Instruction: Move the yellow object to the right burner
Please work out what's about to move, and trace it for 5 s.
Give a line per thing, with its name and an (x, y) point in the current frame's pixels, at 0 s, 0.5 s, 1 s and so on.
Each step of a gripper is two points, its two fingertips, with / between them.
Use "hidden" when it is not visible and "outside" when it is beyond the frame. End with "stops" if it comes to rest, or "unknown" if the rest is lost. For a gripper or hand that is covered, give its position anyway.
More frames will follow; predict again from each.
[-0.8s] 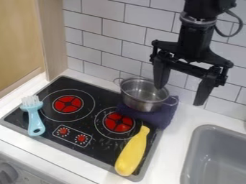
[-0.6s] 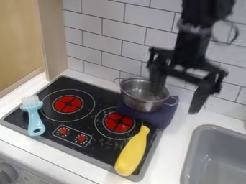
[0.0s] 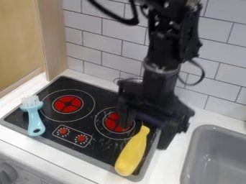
yellow toy squash: (132, 152) (132, 152) (132, 152) (131, 154) (129, 144) (113, 125) (88, 110) (80, 101) (81, 95) (82, 92) (80, 93)
black robot gripper: (123, 128)/(161, 149) (118, 147)/(150, 167) (113, 159)/(143, 177) (114, 163)/(138, 175) (112, 153)/(138, 165) (96, 135)/(122, 144) (74, 123)/(101, 124) (69, 114)/(94, 111) (71, 108)/(94, 104) (72, 105)/(97, 101) (68, 100)/(96, 97)

